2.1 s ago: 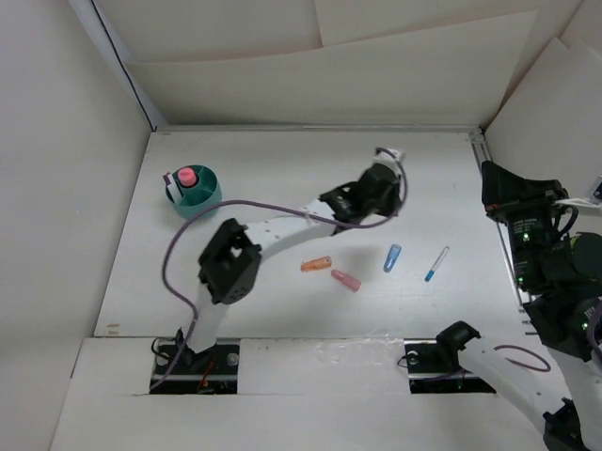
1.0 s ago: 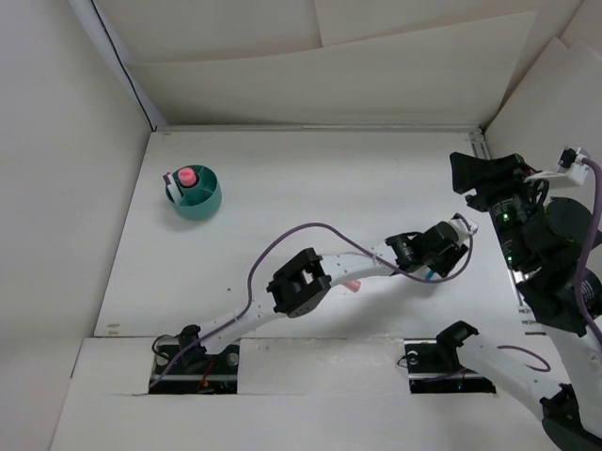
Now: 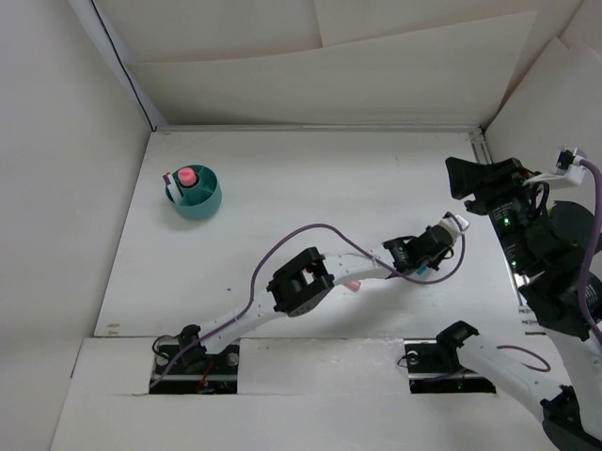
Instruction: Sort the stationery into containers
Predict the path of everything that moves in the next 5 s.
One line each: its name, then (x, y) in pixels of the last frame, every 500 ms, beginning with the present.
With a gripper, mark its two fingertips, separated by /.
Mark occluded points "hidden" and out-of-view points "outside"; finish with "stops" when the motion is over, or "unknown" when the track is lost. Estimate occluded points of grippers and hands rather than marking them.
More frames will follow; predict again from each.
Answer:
white pen with blue cap: (431, 259) hidden hidden hidden hidden hidden (391, 200) (318, 175) hidden hidden hidden
robot's left gripper: (437, 251)/(440, 254) (413, 246)/(417, 249) (410, 244)/(416, 249) (415, 241)/(421, 245) (416, 242)/(419, 244) (416, 238)/(419, 240) (400, 180)/(404, 182) (237, 140)/(241, 138) (158, 139)/(161, 135) (125, 162)/(127, 159) (134, 167)/(137, 164)
robot's right gripper: (449, 156)/(465, 163) (447, 160)/(463, 167) (444, 161)/(461, 168) (443, 161)/(460, 168) (448, 163)/(465, 169) (453, 167)/(470, 173) (460, 167)/(476, 173) (385, 177)/(400, 181) (356, 194)/(358, 195) (350, 194)/(357, 195) (347, 196)/(355, 196)

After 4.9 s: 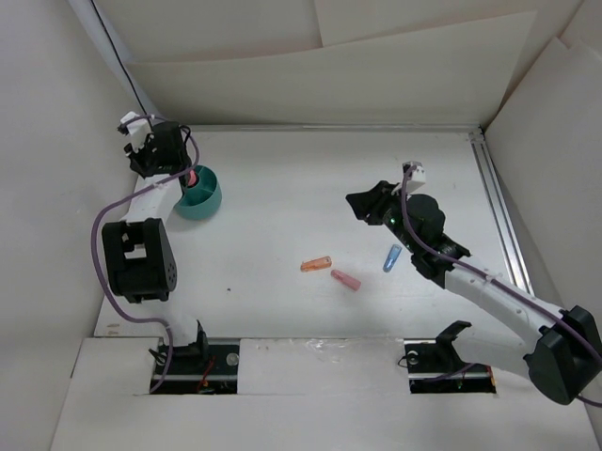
robot's left gripper: (132, 166)/(135, 164) (140, 164)/(143, 162) (139, 164)/(142, 162) (140, 162)/(143, 160) (142, 165)/(145, 164) (142, 167)/(145, 165) (143, 168)/(146, 166) (143, 169)/(148, 166) (138, 149)/(142, 146) (251, 137)/(254, 136) (344, 201)/(347, 202)
robot's right gripper: (347, 195)/(355, 196) (345, 197)/(353, 197) (344, 198)/(352, 198) (344, 198)/(352, 199) (344, 197)/(352, 198) (344, 197)/(352, 198) (344, 197)/(352, 198) (344, 197)/(352, 197) (345, 197)/(352, 197) (366, 191)/(366, 191) (410, 183)/(413, 186)

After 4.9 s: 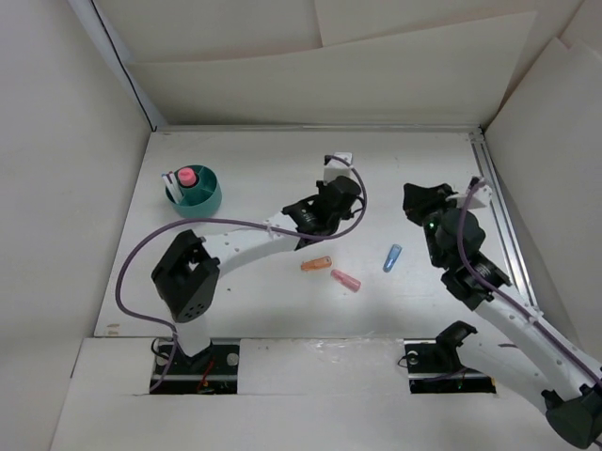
blue mini highlighter: (392, 257) (392, 257) (392, 257) (392, 257) (391, 257) (387, 254) (340, 183) hidden hidden (212, 155) (209, 163)
robot's left gripper: (341, 199)/(345, 199) (390, 241)/(401, 246) (396, 239)/(409, 246) (390, 245)/(402, 252) (391, 244)/(401, 250) (389, 245)/(396, 248) (336, 166)/(345, 165) (230, 143)/(237, 139) (208, 147)/(215, 144) (196, 138)/(203, 136) (194, 146)/(200, 144)
robot's right gripper: (407, 184)/(410, 185) (431, 179)/(446, 194) (439, 178)/(454, 193) (432, 179)/(448, 193) (419, 181)/(437, 192) (420, 181)/(438, 192) (443, 180)/(457, 191) (380, 189)/(399, 197) (379, 185)/(397, 192) stops

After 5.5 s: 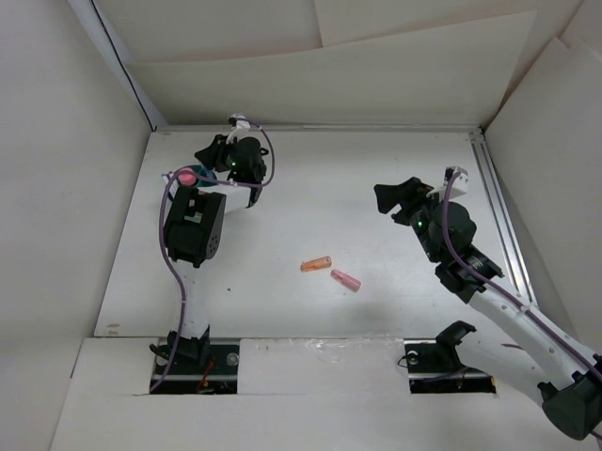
blue mini highlighter: (207, 170) (206, 177) (208, 183) (209, 183) (209, 183) (209, 183) (209, 183) (209, 183) (209, 183) (209, 183) hidden
orange mini highlighter: (316, 264) (316, 264) (316, 264) (316, 264) (316, 264) hidden (316, 264) (315, 269) (316, 271) (307, 249) hidden
robot's left gripper: (197, 154)/(202, 153) (196, 161)/(203, 160) (195, 160)/(204, 159) (257, 119)/(260, 119) (325, 237)/(328, 238) (332, 257)/(345, 265) (321, 253)/(334, 260) (317, 256)/(329, 263) (321, 258)/(327, 262) (306, 230)/(313, 231) (242, 150)/(249, 147)
robot's right gripper: (377, 185)/(396, 192) (377, 185)/(396, 192) (375, 186)/(394, 192) (382, 188)/(385, 190) (386, 191)/(386, 191) stops

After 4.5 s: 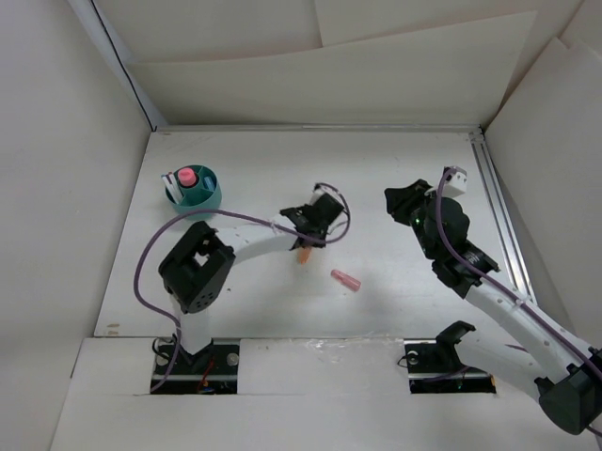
orange mini highlighter: (307, 249) hidden hidden hidden hidden hidden hidden (211, 180) stops
robot's left gripper: (309, 236)/(316, 238) (247, 154)/(254, 150) (190, 137)/(196, 133) (190, 145)/(196, 141) (193, 154)/(199, 151) (198, 158)/(204, 155) (197, 158)/(206, 154) (254, 134)/(256, 133) (341, 238)/(348, 241) (334, 276)/(351, 279) (342, 291)/(361, 294)

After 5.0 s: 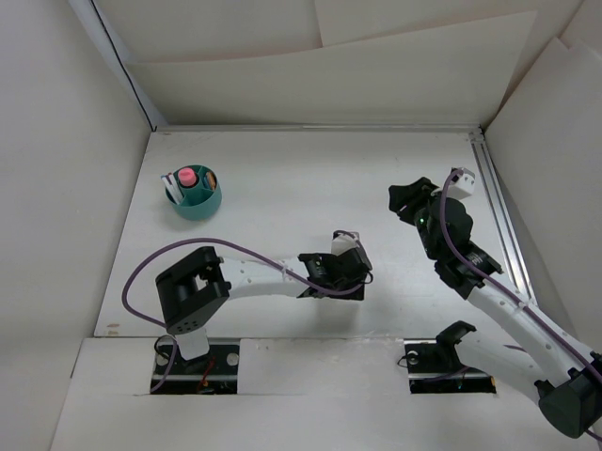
pink mini highlighter: hidden hidden hidden (345, 280) (341, 280) (340, 281) (340, 280) (334, 274) (310, 221) hidden hidden
robot's left gripper: (341, 291)/(360, 293) (341, 293)/(360, 295) (341, 292)/(360, 294) (339, 278)/(357, 280) (340, 270)/(358, 272) (339, 269)/(354, 271) (340, 269)/(350, 271) (340, 266)/(346, 267) (298, 200)/(304, 198) (220, 147)/(226, 143) (201, 149)/(206, 146)

